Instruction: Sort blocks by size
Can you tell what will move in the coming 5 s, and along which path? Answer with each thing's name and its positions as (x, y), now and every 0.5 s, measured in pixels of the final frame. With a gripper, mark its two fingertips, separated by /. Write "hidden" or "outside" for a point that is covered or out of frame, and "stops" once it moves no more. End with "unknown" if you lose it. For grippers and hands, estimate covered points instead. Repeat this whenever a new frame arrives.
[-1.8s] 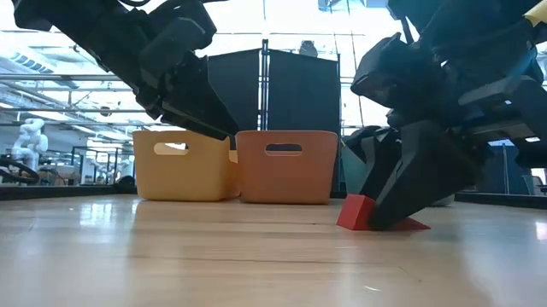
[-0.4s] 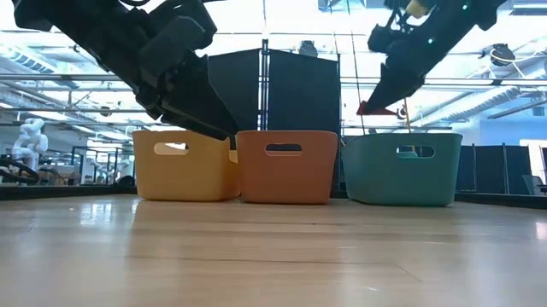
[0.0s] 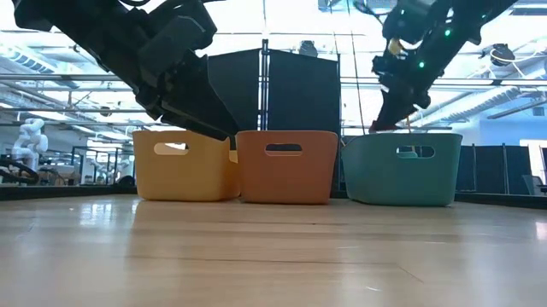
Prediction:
robot's left gripper: (227, 137)/(237, 132) (226, 137)/(235, 131) (225, 137)/(234, 132) (229, 135)/(239, 130) (242, 123)/(253, 114) (251, 120)/(263, 113) (253, 122)/(267, 116) (267, 107)/(278, 102) (281, 55)/(282, 54) (244, 25)/(244, 25) (211, 43)/(211, 43)
robot's right gripper: (375, 129)/(380, 129) (388, 165)/(392, 164) (390, 178)/(395, 176) (390, 153)/(396, 152) (400, 89)/(404, 93) (374, 44)/(374, 45) (342, 35)/(342, 35) (339, 37)/(339, 37) (376, 16)/(376, 16) outside outside

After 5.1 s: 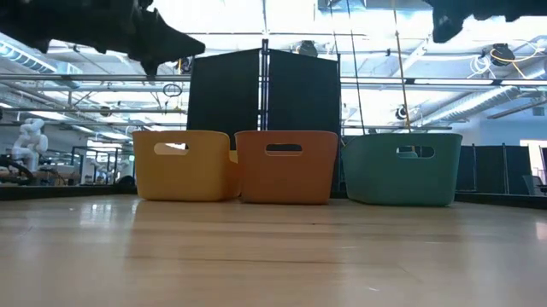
robot's left gripper: (206, 45)/(206, 45) (179, 45)/(179, 45) (166, 71)/(166, 71) (152, 60)/(152, 60) (140, 71)/(140, 71) (133, 66)/(133, 66) (134, 78)/(134, 78) (134, 75)/(134, 75) stops
robot's right gripper: outside (436, 22)/(436, 22) (434, 31)/(434, 31) (435, 27)/(435, 27) (432, 43)/(432, 43) (450, 25)/(450, 25) (447, 46)/(447, 46) (447, 52)/(447, 52) (443, 61)/(443, 61) (437, 66)/(437, 66) (437, 68)/(437, 68)

